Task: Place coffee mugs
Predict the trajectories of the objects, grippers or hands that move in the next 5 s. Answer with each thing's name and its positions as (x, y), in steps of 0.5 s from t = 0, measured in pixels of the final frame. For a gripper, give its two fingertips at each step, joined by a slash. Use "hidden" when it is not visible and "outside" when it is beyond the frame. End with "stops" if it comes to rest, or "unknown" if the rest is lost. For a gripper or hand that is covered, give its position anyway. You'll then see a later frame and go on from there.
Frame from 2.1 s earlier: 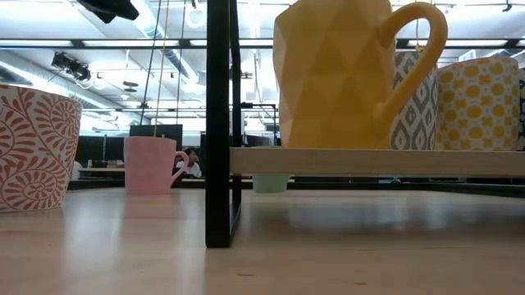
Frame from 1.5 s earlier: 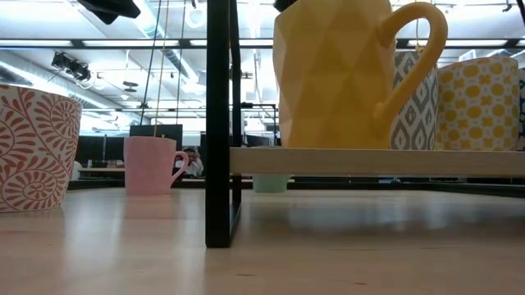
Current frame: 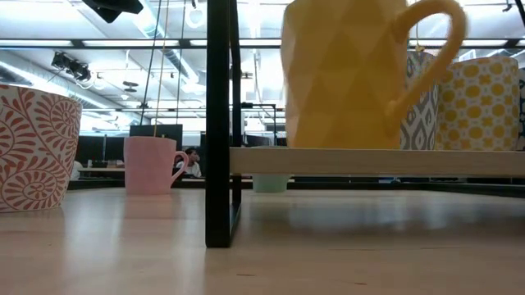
yellow faceted mug: (357, 67) (472, 47) (522, 64) (523, 82) (522, 87) (521, 88) stops
robot's left gripper: (142, 8)/outside (142, 6)/outside (145, 1)/outside (145, 0)/outside outside stops
robot's right gripper: (311, 65)/(310, 66) (437, 16)/(433, 18) (495, 21)/(488, 24) (502, 50)/(495, 52) (491, 66)/(483, 68) (483, 71)/(474, 73) (484, 72)/(475, 74) (491, 72)/(467, 77) (495, 71)/(467, 76) (495, 24)/(468, 34) (382, 7)/(370, 12)

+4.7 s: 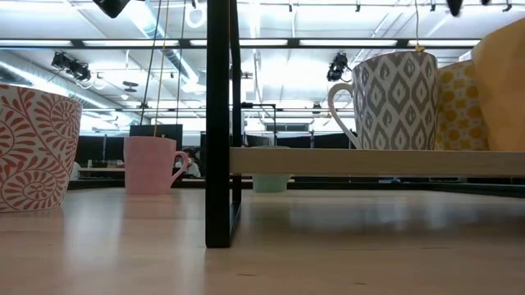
green faceted mug: (272, 169) (272, 169) (272, 169) (272, 169) (272, 169) (276, 169) (284, 169) (294, 169) stops
robot's left gripper: outside outside (194, 39)/(194, 33) (203, 59)/(204, 54) stops
robot's right gripper: (481, 4)/(456, 14) (325, 20)/(319, 23) (279, 59)/(279, 61) (269, 113)/(268, 113) (270, 141)/(270, 140) (274, 148)/(273, 147) (275, 152)/(275, 152) (285, 153)/(286, 153) (281, 156)/(287, 156) (268, 140)/(277, 144) (262, 104)/(264, 107)

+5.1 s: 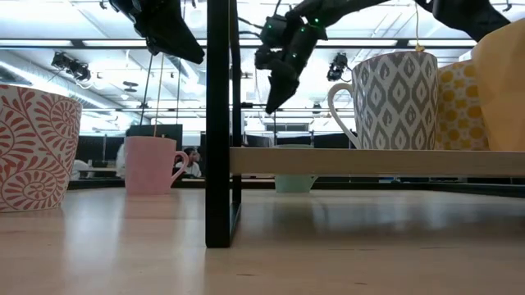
green faceted mug: (296, 169) (296, 169) (296, 169) (296, 169) (296, 168) (297, 136) (300, 55) (329, 8) (404, 5) (431, 33) (446, 23)
robot's right gripper: (265, 107)/(267, 109) (280, 130)/(280, 131) (283, 143)/(283, 143) (285, 154)/(285, 155) (285, 155)/(285, 155) (293, 138)/(292, 139) (287, 60)/(287, 61) outside outside (385, 23)/(384, 25) (396, 14)/(394, 16)

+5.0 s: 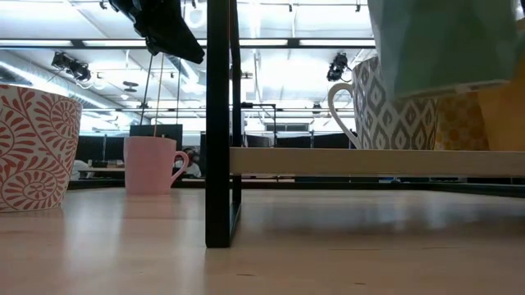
green faceted mug: (446, 23) (418, 33) (439, 57) (450, 66) (454, 66) (453, 71) stops
robot's left gripper: (203, 60)/(204, 55) (203, 60)/(204, 55) (203, 60)/(204, 55) (202, 60)/(204, 55) (203, 60)/(204, 55) (203, 60)/(204, 55) (203, 60)/(204, 55) (203, 60)/(204, 55) (169, 41)/(165, 25) outside outside
robot's right gripper: (396, 14)/(394, 16) (378, 20)/(376, 22) (395, 53)/(394, 55) (402, 63)/(400, 66) (403, 64)/(400, 67) (403, 63)/(398, 68) (406, 61)/(397, 70) (389, 6)/(380, 19) outside outside outside

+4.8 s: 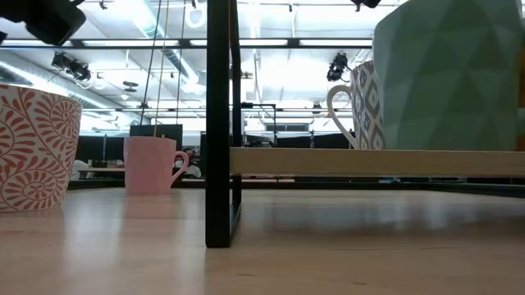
red and white floral mug: (23, 147) (23, 147) (23, 147) (38, 147) (53, 147) (57, 147) (49, 148) (48, 148) (71, 151) (87, 152) (90, 152)
robot's left gripper: outside outside outside (14, 126)/(15, 126) (94, 127)/(93, 126) (104, 127)/(101, 127) (101, 127)/(97, 127) (103, 126)/(99, 127) (118, 124)/(109, 125) (141, 113)/(131, 114) (152, 94)/(143, 95)

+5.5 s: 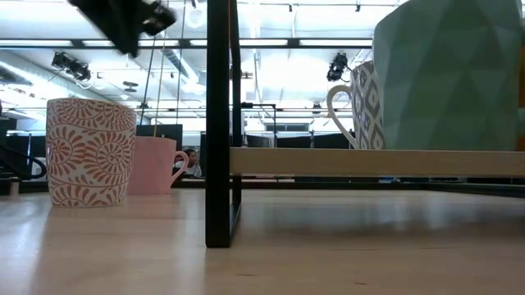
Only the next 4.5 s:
red and white floral mug: (90, 152) (90, 152) (90, 152) (90, 152) (87, 152) (151, 51) (244, 9) (283, 34) (286, 72) (294, 93)
robot's left gripper: (139, 54)/(131, 51) (100, 97)/(94, 95) (110, 108)/(104, 102) (109, 126)/(103, 122) (108, 134)/(107, 133) (150, 54)/(150, 54) outside (281, 28)/(281, 27) (281, 65)/(281, 65) (288, 88)/(288, 87)
robot's right gripper: outside outside outside outside outside outside outside outside outside outside/(403, 4)

